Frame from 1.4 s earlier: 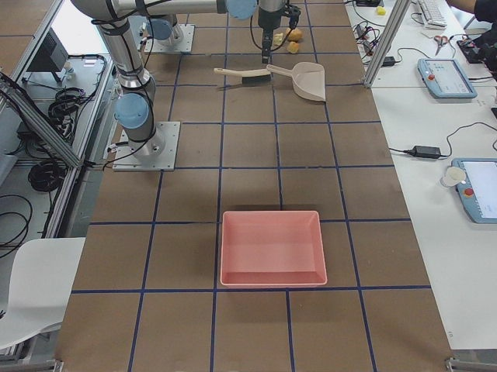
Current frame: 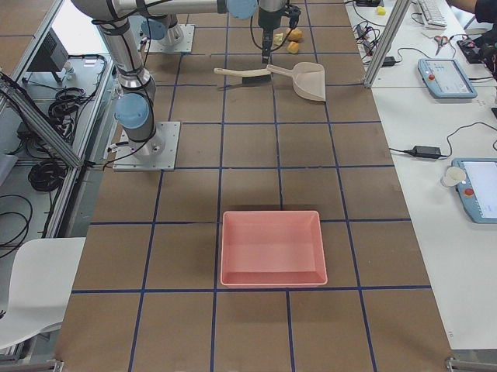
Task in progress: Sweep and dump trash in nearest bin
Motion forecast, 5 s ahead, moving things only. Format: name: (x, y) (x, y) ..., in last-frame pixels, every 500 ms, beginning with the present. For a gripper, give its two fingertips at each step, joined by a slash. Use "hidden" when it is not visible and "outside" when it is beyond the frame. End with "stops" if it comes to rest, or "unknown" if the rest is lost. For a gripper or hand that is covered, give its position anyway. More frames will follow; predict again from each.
beige dustpan: (304, 80) (304, 80) (304, 80) (305, 80) (306, 79) (307, 79) (314, 66) (316, 46) (314, 29) (307, 22) (300, 14)
robot's left gripper: (271, 5)/(272, 15) (278, 32)/(278, 42) (278, 56)/(276, 66) (273, 65)/(272, 75) (273, 68)/(271, 77) (273, 72)/(273, 75) (281, 59)/(280, 63) (286, 31)/(284, 35) (286, 11)/(282, 14) outside outside
robot's right gripper: (266, 48)/(265, 62) (267, 48)/(265, 62) (267, 48)/(265, 62) (267, 48)/(265, 62) (267, 48)/(265, 62) (267, 48)/(265, 62) (267, 48)/(265, 62) (266, 47)/(265, 62) (267, 49)/(265, 64) (256, 55)/(253, 68) (255, 43)/(251, 59)

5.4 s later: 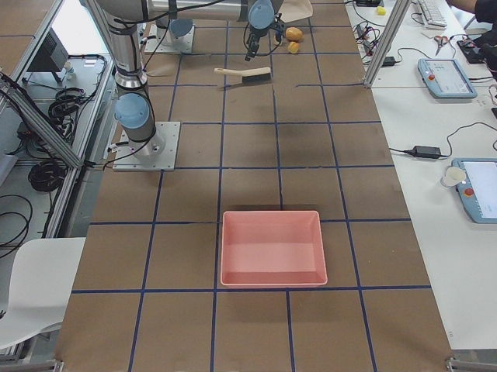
beige dustpan: (294, 8) (291, 12) (288, 16) (286, 19) (284, 22) stops
beige hand brush with black bristles: (247, 75) (247, 75) (247, 75) (247, 75) (247, 75) (247, 75) (247, 75) (246, 74) (247, 73) (252, 69) (259, 66)
robot's left gripper: outside outside outside (280, 1)/(275, 1) stops
robot's right gripper: (247, 45)/(246, 60) (231, 57)/(233, 68) (222, 67)/(225, 78) (223, 67)/(225, 76) (226, 63)/(228, 74) (227, 67)/(229, 79) (225, 70)/(227, 80) (225, 74)/(225, 78) (225, 74)/(226, 78) (231, 67)/(231, 71) (238, 55)/(235, 59)

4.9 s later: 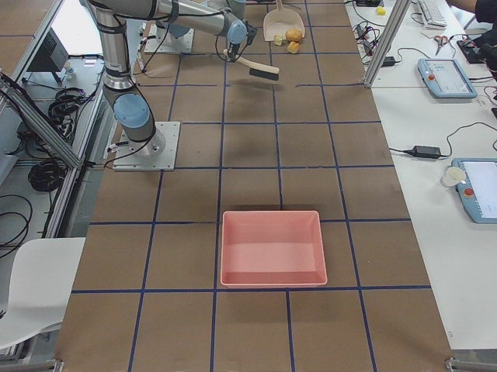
beige dustpan: (283, 22) (283, 22) (283, 22) (283, 22) (283, 22) (284, 23) (285, 23) (286, 21) (288, 19) (288, 10) (288, 1)
beige hand brush with black bristles: (256, 67) (267, 62) (275, 57) (276, 49) (277, 40) (278, 35) (277, 33) (269, 43) (261, 53) (252, 67) (245, 78)
round orange bread roll: (294, 35) (294, 35) (294, 34) (294, 32) (294, 29) (295, 25) (295, 22) (296, 20) (296, 17) hidden hidden
small yellow-orange food piece: (294, 47) (294, 47) (293, 46) (292, 41) (291, 36) (290, 30) (289, 25) (287, 23) (286, 22) hidden hidden
pale yellow sponge piece: (278, 40) (278, 40) (278, 40) (278, 38) (278, 36) (277, 31) (277, 28) (277, 27) (277, 25) (279, 14) (281, 2)
robot's left gripper: (277, 3)/(272, 3) (277, 4)/(272, 4) (277, 4)/(272, 4) (277, 4)/(272, 4) (277, 3)/(272, 3) (277, 3)/(272, 4) (278, 6)/(273, 6) (278, 7)/(273, 7) (277, 6)/(272, 6) outside outside
robot's right gripper: (235, 59)/(233, 62) (249, 48)/(246, 50) (262, 44)/(259, 46) (261, 38)/(259, 41) (255, 40)/(254, 43) (253, 42)/(255, 45) (256, 37)/(258, 40) (251, 37)/(252, 40) (240, 47)/(240, 50) (225, 68)/(224, 71) (221, 76)/(221, 80)

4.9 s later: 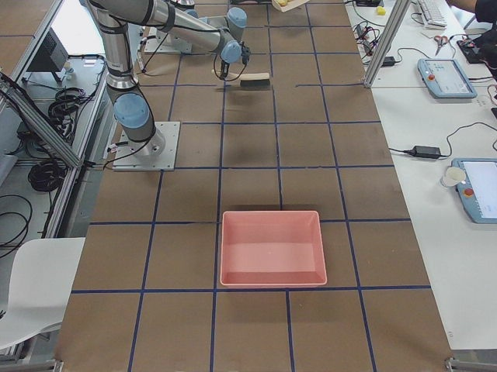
robot's right gripper: (222, 76)/(221, 80) (221, 75)/(220, 79) (222, 71)/(221, 81) (232, 63)/(230, 77) (255, 52)/(255, 66) (268, 42)/(273, 57) stops

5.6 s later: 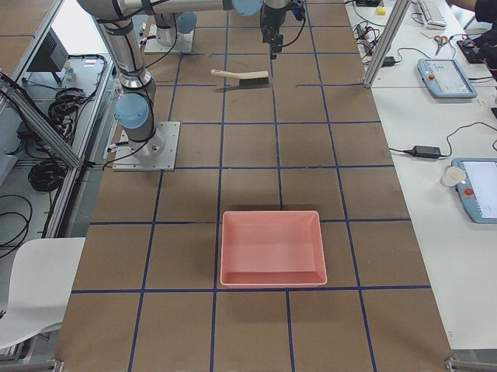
beige dustpan: hidden hidden (301, 2) (309, 16) (315, 28) (317, 38) (317, 44) (317, 49) (316, 53) (315, 56) (314, 58)
robot's left gripper: outside outside outside outside (285, 15)/(283, 18) (285, 27)/(284, 30) (288, 37)/(287, 40) (286, 43)/(285, 47) (285, 45)/(284, 48) stops

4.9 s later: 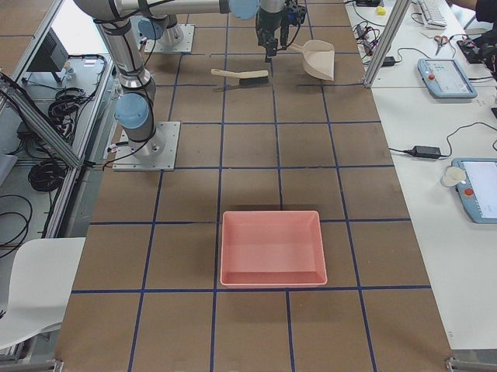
beige dustpan: (315, 58) (314, 59) (312, 62) (308, 69) (305, 74) (304, 76) stops
robot's left gripper: (283, 47)/(283, 51) (283, 48)/(283, 51) (282, 52)/(281, 55) (276, 59)/(275, 63) (273, 62)/(273, 66) (274, 60)/(273, 67) (278, 45)/(278, 54) (271, 17)/(273, 26) outside outside outside

